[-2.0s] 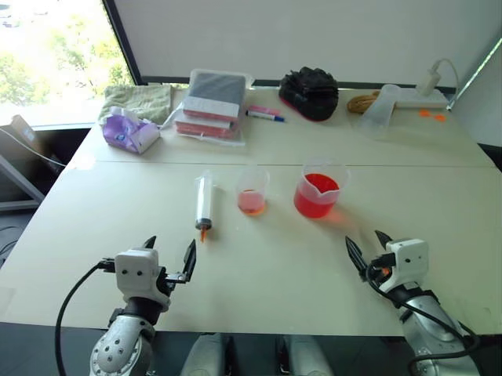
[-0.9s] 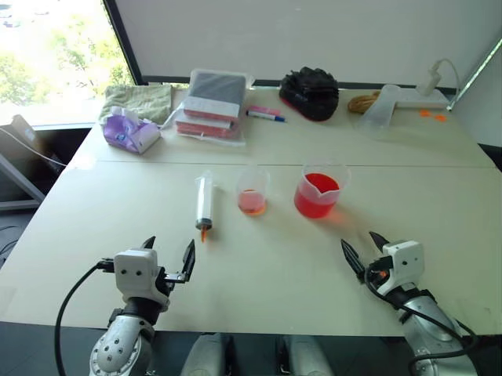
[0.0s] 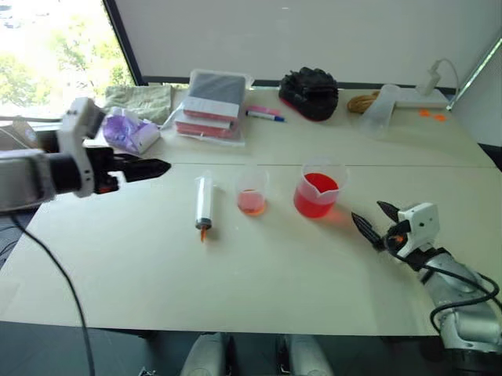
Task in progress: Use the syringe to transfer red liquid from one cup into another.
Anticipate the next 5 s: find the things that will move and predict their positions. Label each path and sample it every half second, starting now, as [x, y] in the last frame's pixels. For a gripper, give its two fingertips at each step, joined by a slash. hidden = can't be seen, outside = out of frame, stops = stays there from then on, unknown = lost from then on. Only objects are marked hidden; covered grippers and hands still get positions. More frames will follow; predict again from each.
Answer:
clear syringe with orange tip: [204, 203] [204, 203] [204, 203] [204, 203] [204, 203] [204, 203] [202, 201] [187, 185] [197, 86] [315, 27] [340, 87]
left gripper: [149, 161]/[171, 165] [187, 161]/[206, 178] [179, 164]/[202, 175] [184, 172]/[214, 182] [185, 185]/[216, 193] [188, 194]/[218, 202] [196, 197]/[211, 202] [181, 182]/[197, 186] [192, 85]/[210, 92] [307, 22]/[333, 27] [328, 97]/[348, 110]
right gripper: [351, 212]/[377, 201] [378, 184]/[387, 157] [355, 161]/[355, 126] [348, 167]/[347, 132] [347, 166]/[346, 131] [346, 163]/[344, 129] [344, 161]/[344, 127] [343, 155]/[344, 123] [337, 162]/[341, 136] [340, 137]/[348, 114] [359, 123]/[373, 102]

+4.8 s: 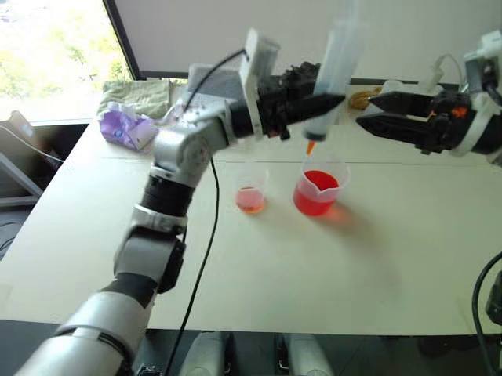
clear syringe with orange tip: [337, 72] [345, 108] [345, 130] [342, 138] [342, 138] [345, 130] [348, 122] [346, 123] [341, 127] [334, 139] [328, 150]
left gripper: [325, 86]/[345, 97] [332, 114]/[351, 128] [333, 132]/[351, 148] [331, 140]/[350, 156] [333, 139]/[351, 155] [336, 130]/[355, 145] [339, 121]/[359, 136] [333, 124]/[354, 137] [327, 129]/[349, 141] [320, 141]/[342, 152] [316, 150]/[336, 161]
right gripper: [355, 120]/[369, 99] [365, 127]/[380, 106] [364, 120]/[383, 101] [353, 112]/[376, 97] [349, 110]/[373, 96] [351, 105]/[375, 92] [353, 101]/[377, 87] [355, 102]/[379, 89] [356, 105]/[379, 92] [358, 110]/[381, 97] [344, 121]/[366, 109]

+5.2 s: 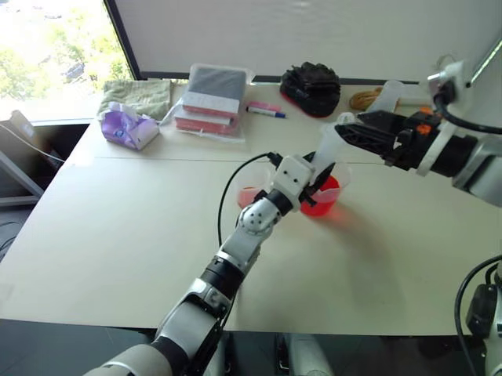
clear syringe with orange tip: [327, 152] [328, 150] [327, 149] [328, 146] [330, 143] [331, 140] [331, 140] [332, 141] [333, 141] [330, 121] [346, 74]
left gripper: [315, 151]/[335, 162] [315, 150]/[334, 160] [315, 150]/[335, 160] [316, 150]/[336, 160] [317, 150]/[336, 160] [317, 150]/[336, 160] [317, 150]/[336, 160] [318, 150]/[338, 161] [319, 150]/[339, 161] [317, 132]/[340, 139] [333, 92]/[364, 95]
right gripper: [335, 127]/[356, 116] [340, 126]/[351, 123] [340, 125]/[350, 122] [343, 119]/[352, 117] [347, 112]/[356, 110] [348, 107]/[358, 106] [349, 107]/[358, 106] [368, 98]/[379, 96] [391, 87]/[404, 84] [390, 91]/[404, 88] [384, 94]/[398, 91]

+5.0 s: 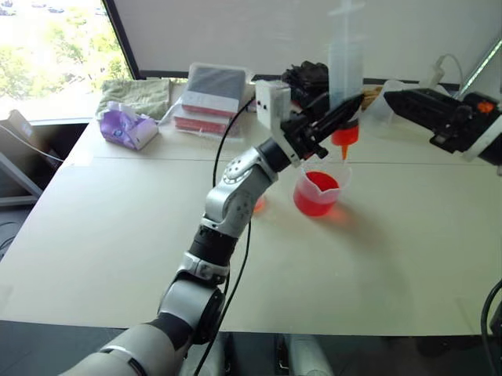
clear syringe with orange tip: [346, 74] [286, 64] [264, 103] [256, 124] [256, 132] [256, 132] [254, 132] [251, 134] [251, 140] [248, 142] [246, 145]
left gripper: [333, 92]/[364, 95] [275, 78]/[304, 84] [253, 117]/[277, 125] [245, 133]/[266, 144] [246, 141]/[265, 152] [246, 140]/[265, 151] [244, 139]/[264, 151] [243, 141]/[264, 152] [243, 144]/[263, 154] [240, 143]/[261, 154] [238, 146]/[258, 157]
right gripper: [384, 94]/[398, 91] [366, 99]/[381, 93] [359, 100]/[375, 94] [328, 95]/[342, 88] [277, 85]/[291, 76] [259, 96]/[274, 86] [243, 96]/[258, 86] [239, 99]/[254, 90] [237, 111]/[251, 101] [232, 114]/[247, 104] [229, 120]/[245, 110]

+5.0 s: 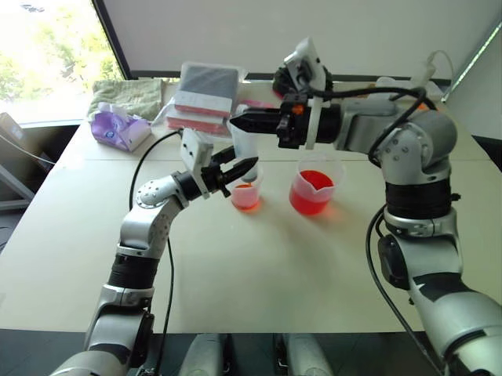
clear syringe with orange tip: [246, 145] [245, 143] [233, 125] [236, 122] [218, 104] [185, 85] [179, 93] [186, 179] [205, 193] [208, 202] [208, 202]
left gripper: [238, 146]/[258, 157] [237, 143]/[257, 155] [226, 131]/[248, 139] [230, 129]/[252, 137] [215, 110]/[235, 107] [184, 93]/[202, 88] [175, 98]/[196, 95] [180, 175]/[198, 179] [198, 184]/[215, 190] [194, 188]/[213, 196] [173, 187]/[192, 198]
right gripper: [229, 120]/[245, 110] [229, 117]/[245, 107] [251, 130]/[263, 116] [336, 139]/[348, 126] [322, 172]/[333, 161] [312, 173]/[323, 162] [318, 184]/[326, 168] [331, 208]/[333, 181] [328, 200]/[333, 174] [330, 199]/[336, 173] [334, 200]/[340, 175]

